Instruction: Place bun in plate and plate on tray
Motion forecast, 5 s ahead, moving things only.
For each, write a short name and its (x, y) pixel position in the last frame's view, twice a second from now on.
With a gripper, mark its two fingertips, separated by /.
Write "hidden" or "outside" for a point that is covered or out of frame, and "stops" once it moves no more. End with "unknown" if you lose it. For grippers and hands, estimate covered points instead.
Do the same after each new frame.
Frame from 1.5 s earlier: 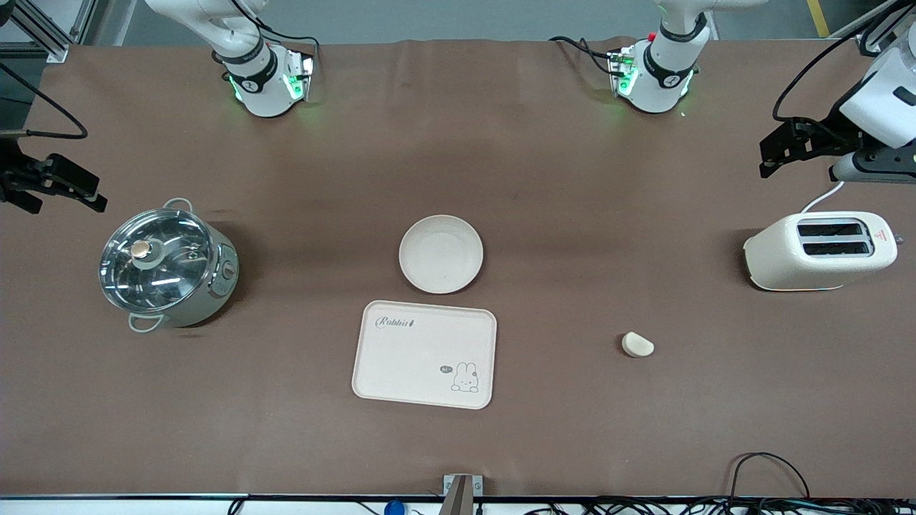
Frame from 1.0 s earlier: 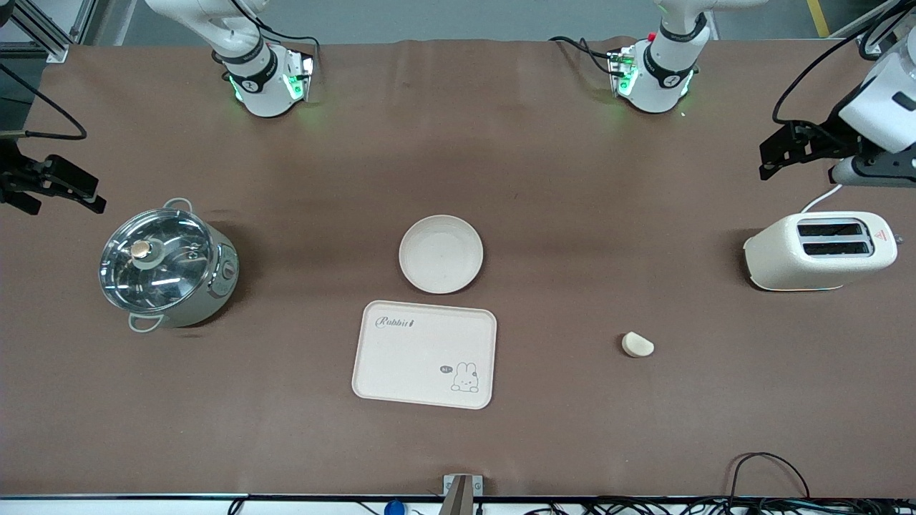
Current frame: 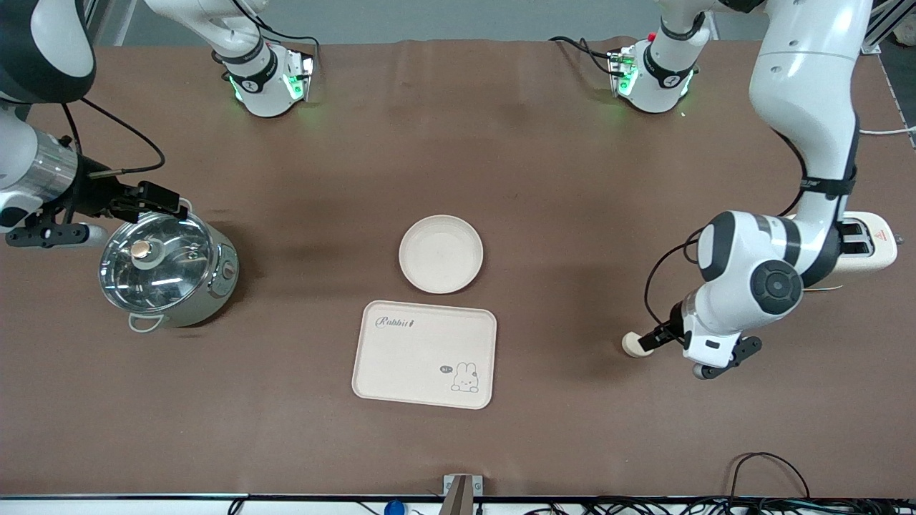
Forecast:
small white bun: (637, 345) (637, 345) (630, 343) (601, 333) (571, 320) hidden hidden hidden (461, 237) (460, 235) (466, 243)
robot's left gripper: (644, 343)/(677, 323) (629, 359)/(655, 334) (628, 352)/(640, 340) (618, 345)/(625, 340) (530, 308)/(538, 304) (458, 255)/(466, 252) (438, 246)/(451, 240) (424, 262)/(458, 245) (497, 291)/(537, 270) (608, 301)/(656, 286) (735, 274)/(797, 267)
robot's right gripper: (140, 218)/(184, 215) (212, 236)/(248, 233) (286, 233)/(317, 230) (318, 229)/(348, 228) (360, 233)/(386, 233) (375, 245)/(400, 242) (393, 242)/(411, 239) (398, 244)/(412, 243) (403, 246)/(411, 245) (408, 247)/(410, 247) (414, 253)/(415, 253)

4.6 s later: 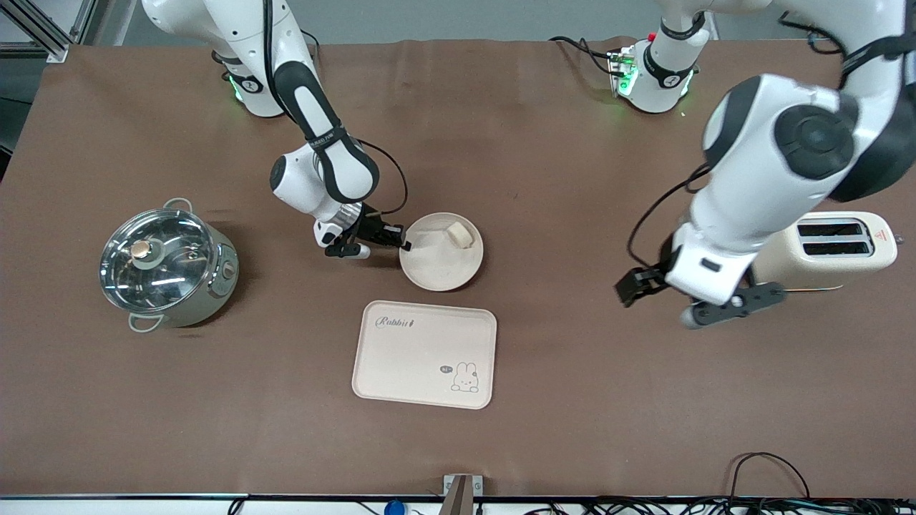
small white bun: (459, 235) (466, 245) (457, 263) (444, 301) (439, 328) stops
round cream plate: (441, 252) (446, 261) (435, 281) (423, 319) (420, 346) stops
robot's left gripper: (625, 302)/(675, 287) (757, 265)/(821, 259) (784, 221)/(853, 219) (776, 188)/(840, 186) (776, 181)/(840, 178) (774, 183)/(838, 180) (774, 183)/(838, 180) (776, 183)/(840, 180) stops
robot's right gripper: (408, 247)/(410, 247) (414, 254)/(415, 254) (400, 278)/(401, 278) (383, 314)/(385, 315) (380, 340)/(381, 341) (383, 343)/(385, 343) (377, 341)/(391, 344) (365, 337)/(390, 343) (296, 322)/(333, 328) (167, 309)/(215, 317) (26, 250)/(85, 261)

